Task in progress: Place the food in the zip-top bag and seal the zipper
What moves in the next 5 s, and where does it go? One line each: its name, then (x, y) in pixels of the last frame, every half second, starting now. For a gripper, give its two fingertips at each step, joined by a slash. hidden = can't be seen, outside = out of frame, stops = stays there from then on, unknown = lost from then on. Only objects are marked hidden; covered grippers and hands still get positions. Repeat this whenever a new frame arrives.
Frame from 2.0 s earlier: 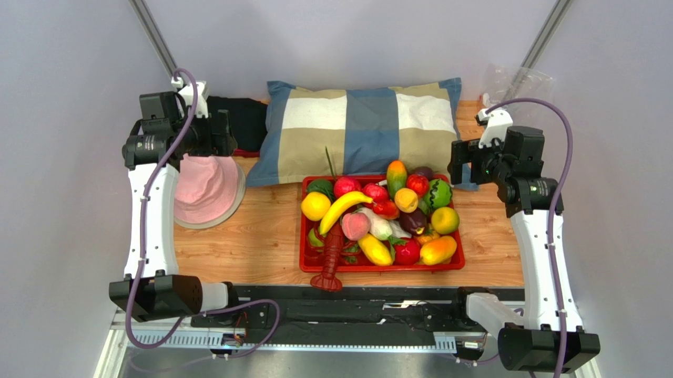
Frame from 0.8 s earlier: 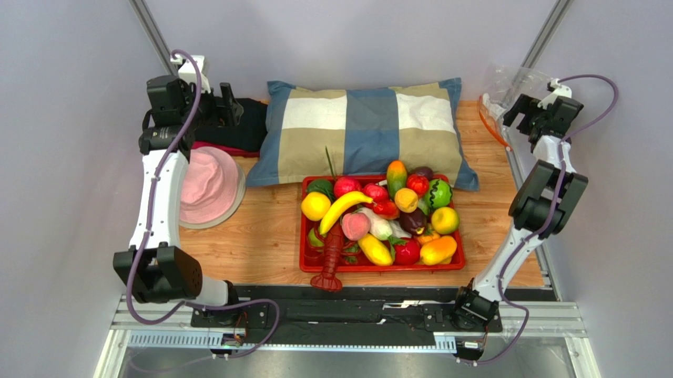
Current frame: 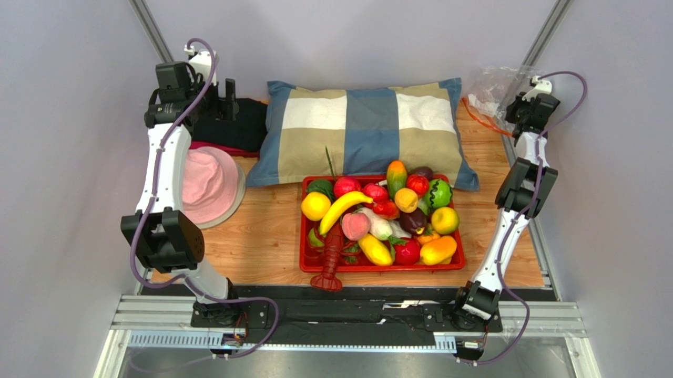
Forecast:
clear zip-top bag with orange zipper: (502, 99) (502, 100) (500, 99) (498, 98) (496, 97) (497, 98) (492, 98) (493, 95) (500, 66) (461, 71) (388, 140)
left gripper: (230, 79)/(232, 120) (232, 84)/(234, 124) (232, 92)/(236, 131) (232, 86)/(235, 126) (234, 84)/(235, 124) (237, 83)/(238, 124) (237, 84)/(238, 124) (237, 84)/(238, 124) (237, 89)/(241, 128) (242, 104)/(251, 145) (271, 145)/(274, 191)
right gripper: (512, 105)/(506, 119) (507, 106)/(507, 116) (510, 84)/(497, 112) (499, 95)/(490, 123) (500, 92)/(496, 119) (483, 89)/(489, 113) (476, 84)/(493, 98) (476, 96)/(483, 103) (506, 57)/(511, 64) (496, 55)/(500, 62) (406, 111)/(411, 117)

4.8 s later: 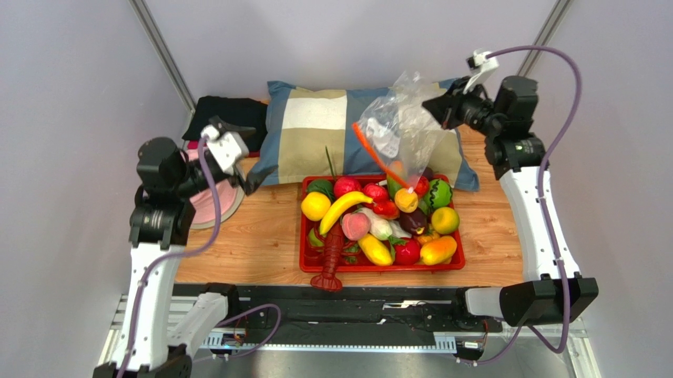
clear zip-top bag with orange zipper: (402, 130) (357, 161) (334, 176) (317, 164) (276, 137) (279, 134) (281, 136) (276, 136) (276, 139) (275, 143) (276, 144)
left gripper: (254, 131)/(263, 181) (306, 175)/(297, 213) (327, 207)/(322, 222) (332, 201)/(330, 207) (275, 152)/(273, 158) (273, 144)/(271, 150) (277, 143)/(275, 149) (281, 144)/(279, 151) (281, 146)/(279, 153) (278, 149)/(276, 156) (277, 150)/(274, 156)
right gripper: (423, 103)/(428, 109) (370, 129)/(374, 134) (342, 144)/(345, 148) (322, 127)/(339, 136) (344, 88)/(367, 105) (314, 116)/(342, 131) (293, 118)/(321, 131) (282, 120)/(307, 132) (284, 126)/(304, 136) (280, 131)/(300, 139) (282, 132)/(308, 141)

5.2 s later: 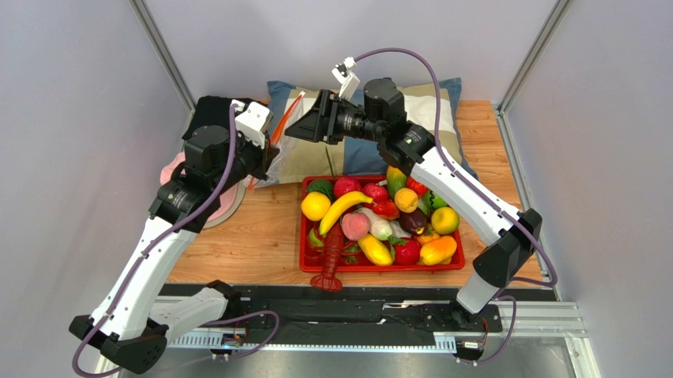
clear zip-top bag with orange zipper: (278, 144) (281, 146) (277, 146) (275, 148) (264, 159) (246, 183) (240, 199) (257, 208) (262, 207) stops
left gripper: (277, 149)/(274, 155) (282, 151)/(279, 158) (284, 152)/(279, 163) (271, 152)/(265, 183) (231, 155)/(242, 191) (224, 178)/(229, 197) (208, 203)/(209, 210) (237, 201)/(237, 207) (251, 196)/(250, 202) (263, 194)/(262, 200) (268, 195)/(267, 201)
right gripper: (285, 131)/(314, 142) (285, 131)/(311, 141) (281, 132)/(299, 140) (275, 135)/(280, 140) (256, 146)/(260, 150) (254, 165)/(257, 170) (266, 177)/(272, 181) (277, 187)/(296, 191) (324, 169)/(347, 179) (383, 197)/(411, 221) (377, 210)/(405, 228)

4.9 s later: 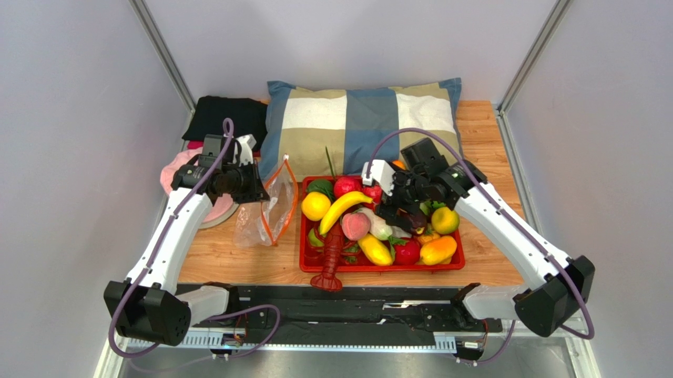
clear zip-top bag with orange zipper: (267, 207) (265, 207) (265, 207) (264, 207) (262, 207) (271, 210) (279, 214) (280, 211) (280, 215) (278, 215) (270, 211)
red-orange toy pepper: (385, 209) (385, 209) hidden hidden (369, 199) (327, 178) (285, 182) (292, 215) (289, 223) (280, 231) (272, 226)
small orange toy fruit: hidden (408, 202) (407, 203) (403, 204) (392, 209) stops
left gripper: (268, 195)/(267, 201) (267, 195)/(266, 201) (267, 195)/(266, 201) (267, 195)/(266, 201) (268, 195)/(267, 201) (274, 196)/(273, 201) (283, 198)/(282, 203) (287, 195)/(286, 200) (288, 197)/(287, 202) (281, 199)/(280, 205) (273, 199)/(272, 204)
right gripper: (379, 210)/(406, 229) (368, 212)/(396, 224) (370, 210)/(395, 220) (371, 208)/(395, 220) (366, 194)/(383, 212) (333, 162)/(333, 181) (294, 165)/(294, 182) (298, 196)/(295, 215) (302, 196)/(300, 224) (336, 212)/(361, 225) (364, 213)/(391, 232)

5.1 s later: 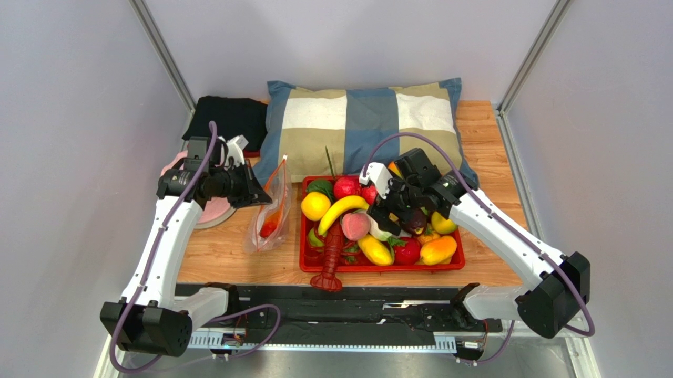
clear zip-top bag with orange zipper: (269, 210) (269, 210) (268, 210) (268, 211) (269, 213) (272, 214) (277, 213) (279, 222) (274, 221) (265, 216) (263, 221)
red-orange toy pepper: (270, 225) (269, 225) (268, 225) (269, 226) (270, 229) (273, 230) (277, 228) (281, 228) (277, 227) (266, 224) (261, 235)
pink toy peach: (355, 226) (355, 226) (355, 226) (352, 215) (317, 206) (272, 212) (284, 229) (287, 223) (281, 226) (271, 229) (267, 233)
right gripper: (369, 213)/(395, 233) (352, 224)/(377, 241) (347, 230)/(371, 250) (344, 221)/(367, 237) (311, 202)/(324, 227) (267, 194)/(266, 229) (277, 218)/(284, 242) (279, 220)/(300, 235) (288, 224)/(313, 239) (301, 232)/(330, 245) (299, 217)/(329, 236)

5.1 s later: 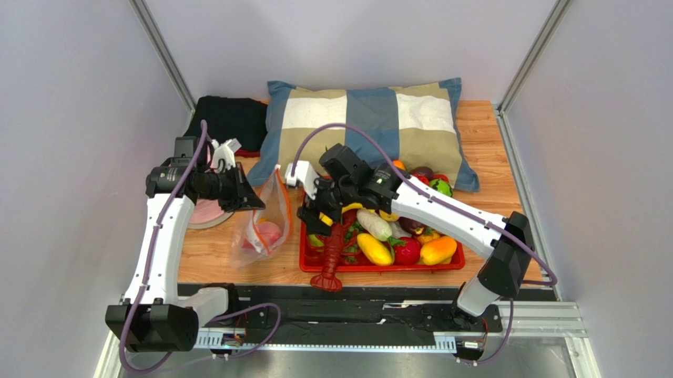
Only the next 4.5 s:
clear zip-top bag with orange zipper: (263, 222) (278, 214) (277, 214) (277, 215) (278, 216) (277, 218) (272, 220) stops
red-orange toy pepper: (260, 237) (282, 228) (282, 224) (281, 220) (280, 217) (282, 219) (280, 224) stops
pink toy peach: (267, 234) (283, 230) (283, 228) (286, 226) (287, 224) (286, 229) (282, 237) stops
left gripper: (264, 204)/(263, 209) (276, 199)/(275, 204) (278, 200)/(277, 205) (265, 200)/(263, 205) (249, 202)/(247, 207) (245, 206)/(242, 212) (251, 208)/(249, 213) stops
right gripper: (299, 214)/(328, 234) (295, 203)/(316, 205) (293, 203)/(316, 201) (301, 204)/(317, 203) (309, 205)/(318, 205) (315, 203)/(325, 203) (334, 198)/(356, 196) (396, 182)/(419, 173) (390, 181)/(413, 175) (385, 177)/(406, 173)

